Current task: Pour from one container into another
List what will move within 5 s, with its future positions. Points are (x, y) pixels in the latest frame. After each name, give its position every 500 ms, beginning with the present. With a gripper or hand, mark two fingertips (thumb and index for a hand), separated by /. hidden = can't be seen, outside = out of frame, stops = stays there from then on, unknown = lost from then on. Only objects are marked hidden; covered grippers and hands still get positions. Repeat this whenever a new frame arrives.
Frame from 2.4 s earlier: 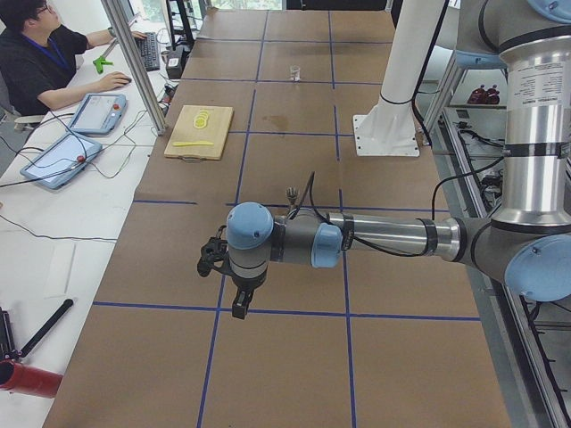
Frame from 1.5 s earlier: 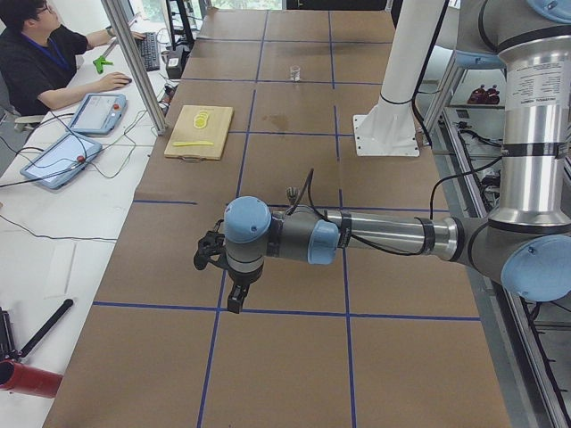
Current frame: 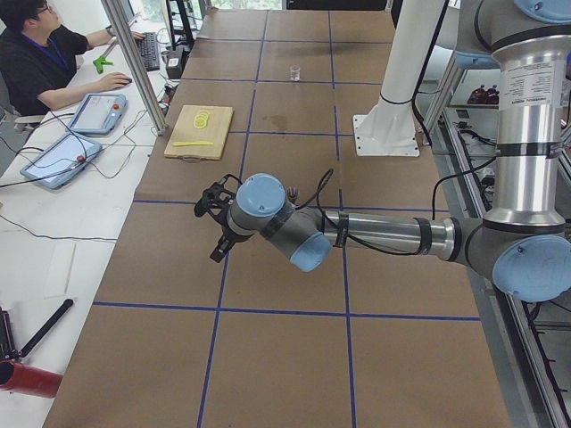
robot's left gripper: (223, 238)/(240, 213) (241, 206)/(253, 183) (260, 191)/(268, 169) (272, 191)/(278, 171) (283, 201)/(287, 181) (288, 207)/(293, 188) (289, 211)/(293, 193) (288, 209)/(290, 198) stops

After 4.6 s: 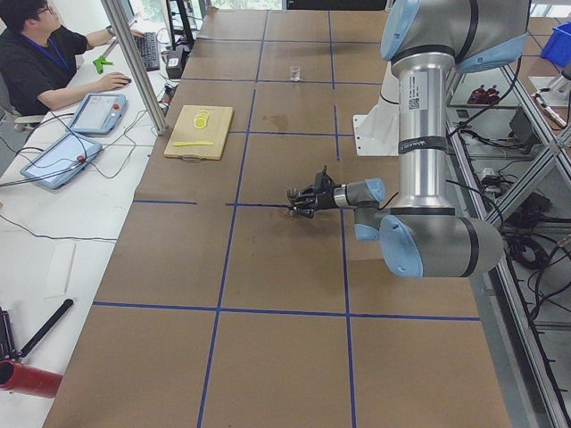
steel jigger: (293, 202) (292, 199) (292, 197) (293, 193) (297, 187) hidden hidden hidden hidden hidden hidden
robot's left gripper: (288, 208)/(290, 201) (289, 207)/(290, 201) (289, 204)/(290, 200) (289, 197)/(290, 193) (292, 193)/(295, 189) (295, 181)/(299, 179) (296, 172)/(301, 170) (287, 154)/(292, 153) (276, 127)/(281, 127) (275, 113)/(280, 113) (280, 108)/(285, 107)
robot's right gripper: (290, 7)/(287, 0) (290, 7)/(287, 0) (290, 7)/(287, 0) (290, 7)/(287, 0) (290, 7)/(286, 0) (290, 7)/outside (290, 7)/outside (288, 7)/outside (287, 8)/(284, 1) (288, 19)/(287, 13) (294, 34)/(293, 27)

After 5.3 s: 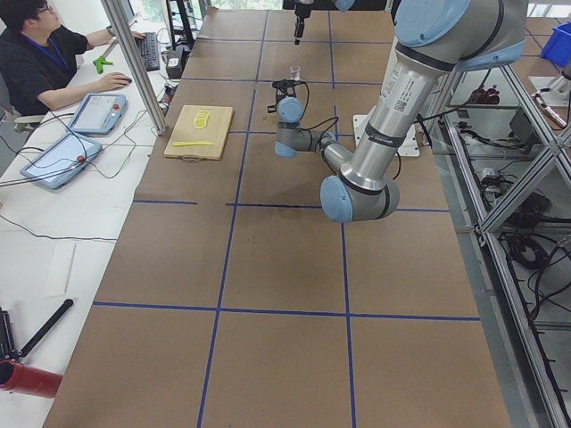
robot's right gripper: (296, 46)/(295, 39) (299, 55)/(298, 46) (302, 63)/(301, 54) (298, 66)/(298, 56) (295, 69)/(295, 59) (294, 76)/(294, 66) (294, 78)/(294, 67) (292, 77)/(293, 70) (292, 76)/(292, 70) stops

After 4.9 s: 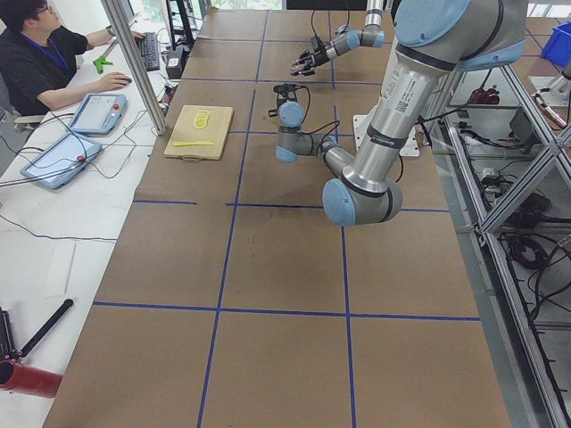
small clear glass cup: (294, 70) (290, 70) (289, 73) (288, 75) (288, 77) (286, 78) stops
robot's right gripper: (292, 73)/(291, 66) (288, 74)/(285, 67) (287, 77)/(284, 70) (286, 81)/(282, 73) (286, 84)/(282, 76) (284, 87)/(280, 77) (281, 85)/(277, 75) stops

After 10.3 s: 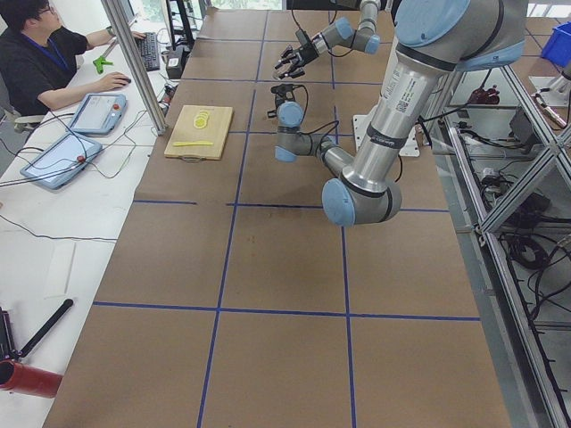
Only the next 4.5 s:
steel jigger: hidden hidden hidden hidden hidden (270, 177) (281, 189) (288, 196) (293, 201) (295, 203)
hand (as seen, with wristwatch) on the right: (137, 38)/(145, 37) (136, 38)/(145, 36) (136, 38)/(145, 35) (112, 31)/(116, 26) (81, 22)/(79, 15) (59, 16)/(53, 7) stops
robot's left gripper: (280, 112)/(285, 112) (275, 115)/(280, 114) (275, 128)/(280, 127) (273, 150)/(279, 148) (264, 171)/(268, 168) (269, 185)/(273, 181) (278, 195)/(281, 191) (287, 198)/(290, 194) (291, 206)/(293, 201) (292, 207)/(294, 203)

